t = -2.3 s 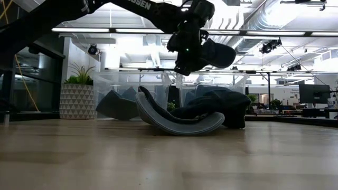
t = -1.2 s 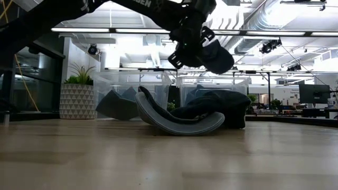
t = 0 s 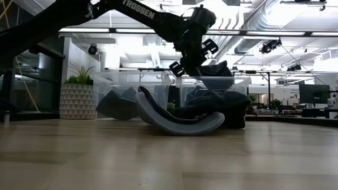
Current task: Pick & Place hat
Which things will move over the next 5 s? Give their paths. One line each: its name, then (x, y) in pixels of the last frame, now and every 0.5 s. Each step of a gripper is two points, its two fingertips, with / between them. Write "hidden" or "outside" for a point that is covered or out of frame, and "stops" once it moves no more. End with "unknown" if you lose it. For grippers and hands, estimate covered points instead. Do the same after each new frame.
dark navy baseball cap: (213, 76) (213, 80) (213, 84) (213, 85) (212, 84) (211, 84) (209, 85) (206, 86) stops
robot's left gripper: (194, 68)/(195, 67) (190, 68)/(196, 65) (201, 72)/(208, 68) (200, 68)/(212, 65) (198, 66)/(210, 64) (195, 68)/(208, 66) (205, 68)/(206, 68) (197, 77)/(197, 77) (191, 75)/(192, 75) (197, 74)/(198, 74) (190, 75)/(202, 75)
robot's right gripper: outside/(295, 1) outside/(295, 1) (294, 4)/(291, 9) (290, 2)/(288, 6) stops

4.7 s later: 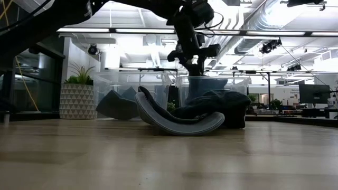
robot's left gripper: (196, 73)/(202, 73) (189, 73)/(202, 72) (184, 67)/(198, 63) (178, 73)/(189, 66) (182, 71)/(191, 64) (184, 73)/(193, 67) (184, 73)/(192, 67) (187, 80)/(196, 74) (191, 78)/(192, 78) (191, 75)/(191, 75) (197, 65)/(197, 65)
robot's right gripper: (288, 3)/(287, 7) (288, 3)/(287, 7) (288, 3)/(287, 7) (287, 3)/(287, 7) (286, 4)/(287, 7) (282, 5)/(283, 8) (279, 6)/(280, 9) stops

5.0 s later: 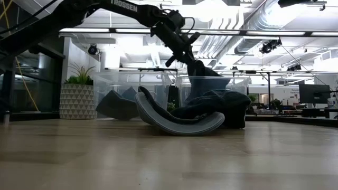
dark navy baseball cap: (207, 82) (206, 82) (198, 84) (199, 84) (199, 84) stops
robot's left gripper: (197, 65)/(197, 65) (195, 66)/(195, 66) (182, 76)/(182, 76) (185, 75)/(185, 75) (185, 76)/(185, 76) (180, 75)/(187, 75) (180, 75)/(186, 75) (179, 75)/(185, 76) (179, 75)/(185, 76) (178, 75)/(184, 76) (174, 67)/(180, 68)
robot's right gripper: (278, 5)/(279, 8) (277, 5)/(279, 8) (267, 7)/(270, 8) (247, 11)/(249, 15) (220, 38)/(222, 40) (212, 65)/(213, 65) (207, 73)/(208, 72) (211, 79)/(212, 79) (213, 80)/(215, 81) (214, 80)/(214, 80) (212, 79)/(213, 79)

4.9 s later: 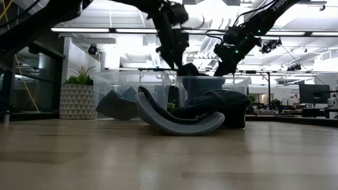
dark navy baseball cap: (201, 84) (204, 81) (207, 77) (210, 73) (204, 87) (203, 89) stops
robot's left gripper: (174, 70)/(180, 71) (170, 54)/(176, 54) (157, 54)/(163, 52) (157, 55)/(163, 53) (157, 55)/(163, 53) (157, 56)/(163, 53) (157, 56)/(163, 53) (157, 56)/(163, 53) (158, 56)/(164, 53) stops
robot's right gripper: (212, 79)/(213, 79) (213, 79)/(213, 79) (214, 62)/(214, 62) (211, 54)/(211, 54) (201, 78)/(201, 78) (195, 74)/(194, 73) (196, 75)/(195, 73) (197, 60)/(197, 60) (200, 48)/(199, 49) (203, 50)/(202, 50) (208, 42)/(207, 43)

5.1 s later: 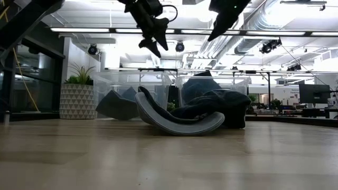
dark green-black cap: (214, 109) (214, 109) (214, 109) (214, 109) (214, 109) (214, 109) (214, 109) (214, 109) (213, 109) (213, 106) (221, 94)
robot's left gripper: (161, 56)/(167, 51) (168, 68)/(175, 60) (182, 63)/(189, 52) (185, 62)/(193, 54) (195, 67)/(206, 59) (193, 86)/(204, 81) (189, 87)/(199, 83) (174, 89)/(182, 88) (159, 89)/(164, 90) (156, 86)/(161, 87) (159, 66)/(166, 65)
robot's right gripper: (209, 40)/(208, 41) (221, 31)/(219, 36) (231, 34)/(228, 41) (244, 35)/(239, 43) (261, 50)/(251, 57) (249, 69)/(244, 74) (245, 82)/(242, 90) (239, 91)/(237, 100) (230, 94)/(229, 103) (229, 95)/(228, 96) (231, 78)/(231, 78)

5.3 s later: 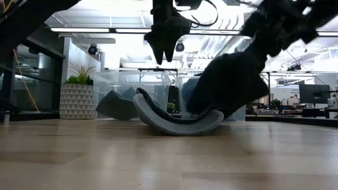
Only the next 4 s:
dark green-black cap: (228, 86) (233, 48) (236, 16) (232, 13) (227, 10) (229, 6) (231, 5) stops
robot's left gripper: (161, 64)/(168, 63) (167, 63)/(175, 63) (190, 44)/(198, 45) (206, 23)/(214, 23) (212, 14)/(220, 14) (214, 12)/(219, 12) (221, 5)/(221, 5) stops
robot's right gripper: (236, 60)/(236, 60) (238, 21)/(238, 21) outside outside outside outside outside outside outside

